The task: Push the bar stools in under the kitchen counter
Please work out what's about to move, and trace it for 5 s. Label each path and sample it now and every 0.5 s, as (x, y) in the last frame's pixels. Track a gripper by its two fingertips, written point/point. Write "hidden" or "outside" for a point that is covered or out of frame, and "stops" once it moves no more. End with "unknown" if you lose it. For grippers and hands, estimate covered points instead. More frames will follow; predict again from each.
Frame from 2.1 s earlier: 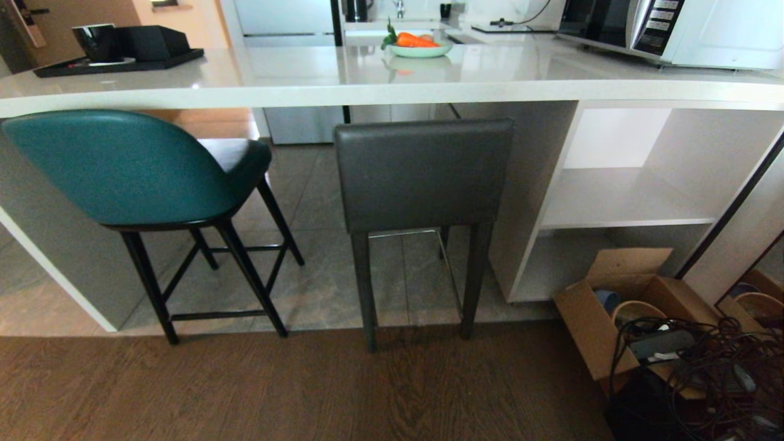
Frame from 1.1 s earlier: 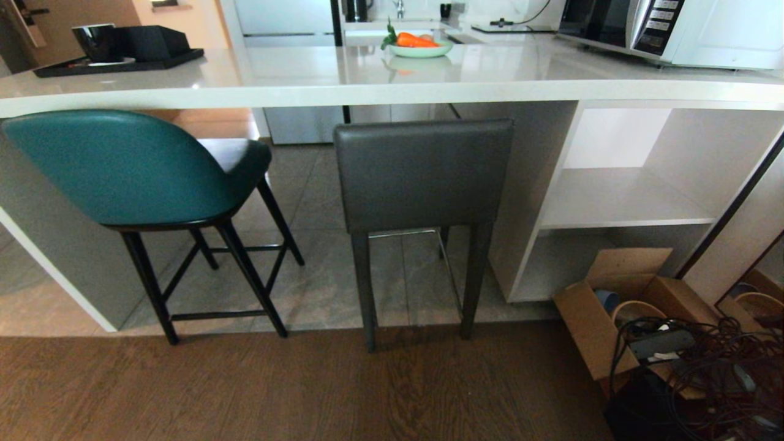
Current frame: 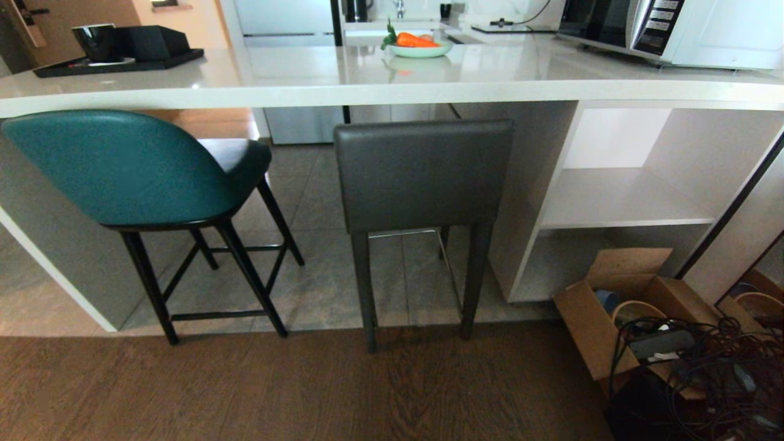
dark gray bar stool: (423, 213) (427, 229) (435, 256) (445, 289) (450, 303) stops
robot's left gripper: outside outside outside outside outside outside outside outside outside outside (78, 388)/(78, 391)
robot's right gripper: outside outside outside outside outside outside outside outside (777, 368)/(779, 367) (751, 377)/(753, 376) (707, 358)/(708, 357)

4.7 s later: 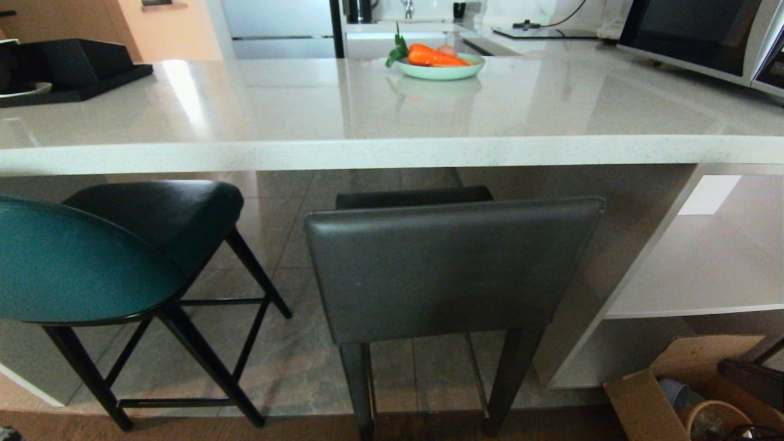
robot's left gripper: outside (141, 356)/(141, 358) (191, 348)/(192, 350) (223, 324)/(224, 325) (259, 315)/(259, 316) (257, 323)/(258, 323) (265, 340)/(266, 341) (252, 319)/(256, 323) (252, 308)/(274, 327) (278, 289)/(303, 311) (292, 294)/(320, 310)
robot's right gripper: (735, 369)/(736, 368) (683, 334)/(685, 334) (666, 314)/(667, 313) (657, 309)/(658, 309) (639, 304)/(640, 304) (634, 317)/(635, 317) (653, 321)/(654, 321) (664, 321)/(665, 321) (659, 324)/(660, 323) (637, 284)/(637, 284) (609, 282)/(610, 281)

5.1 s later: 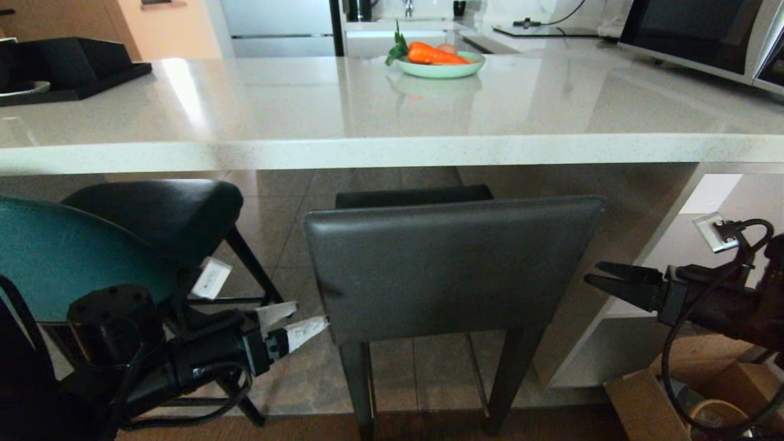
dark gray bar stool: (450, 303) (450, 303) (448, 303) (444, 304) (437, 306) (436, 314) (437, 318) stops
robot's left gripper: (300, 302)/(328, 317) (306, 279)/(335, 291) (315, 280)/(343, 292) (326, 274)/(354, 287) (317, 272)/(345, 283) (317, 301)/(339, 317) (308, 289)/(310, 316) (319, 275)/(321, 306) (329, 282)/(327, 317) (340, 288)/(337, 327) (342, 284)/(338, 323)
robot's right gripper: (602, 277)/(603, 277) (576, 265)/(576, 265) (564, 265)/(564, 265) (553, 277)/(553, 276) (545, 287)/(545, 286) (554, 301)/(554, 300) (554, 313)/(554, 312) (528, 306)/(528, 305) (520, 334)/(520, 333) (523, 316)/(522, 314) (526, 315)/(525, 314)

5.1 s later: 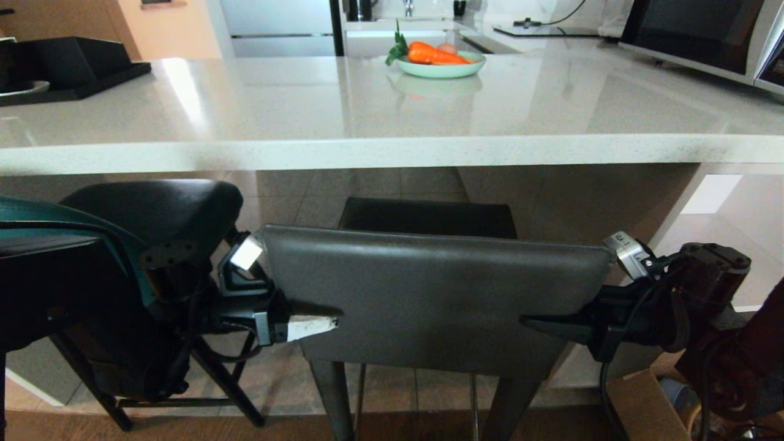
dark gray bar stool: (436, 321) (435, 321) (430, 326) (430, 334) (433, 339) (435, 344) (436, 345) (436, 345) (435, 343) stops
robot's left gripper: (342, 284)/(338, 322) (345, 290)/(341, 330) (342, 296)/(339, 322) (348, 319)/(344, 348) (350, 344)/(342, 377) (355, 350)/(349, 385) (356, 343)/(353, 377) (356, 343)/(352, 377) (356, 343)/(353, 377) (356, 339)/(354, 372) (358, 336)/(355, 370)
robot's right gripper: (526, 316)/(525, 314) (520, 321)/(520, 319) (519, 325)/(519, 323) (525, 338)/(525, 337) (532, 361)/(531, 359) (531, 369)/(530, 366) (530, 365)/(529, 363) (529, 366)/(528, 364) (528, 363)/(527, 361) (519, 341)/(518, 340) (521, 342)/(521, 340)

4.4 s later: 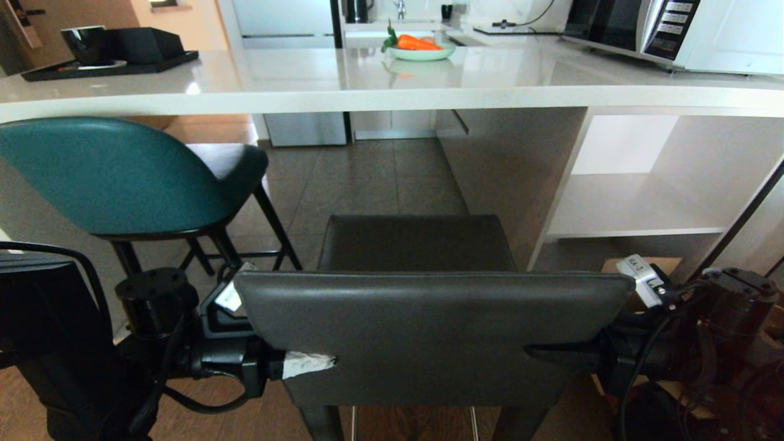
robot's left gripper: (356, 339)/(354, 373) (358, 336)/(355, 369) (360, 332)/(356, 379) (359, 330)/(355, 389) (341, 322)/(342, 378) (317, 325)/(317, 380) (258, 325)/(263, 376) (111, 316)/(143, 345) (1, 270)/(20, 287) (16, 327)/outside outside
robot's right gripper: (519, 342)/(519, 340) (520, 340)/(520, 338) (525, 342)/(525, 341) (527, 348)/(527, 346) (531, 354)/(530, 352) (555, 347)/(554, 346) (592, 356)/(592, 354) (687, 331)/(688, 329) outside outside outside

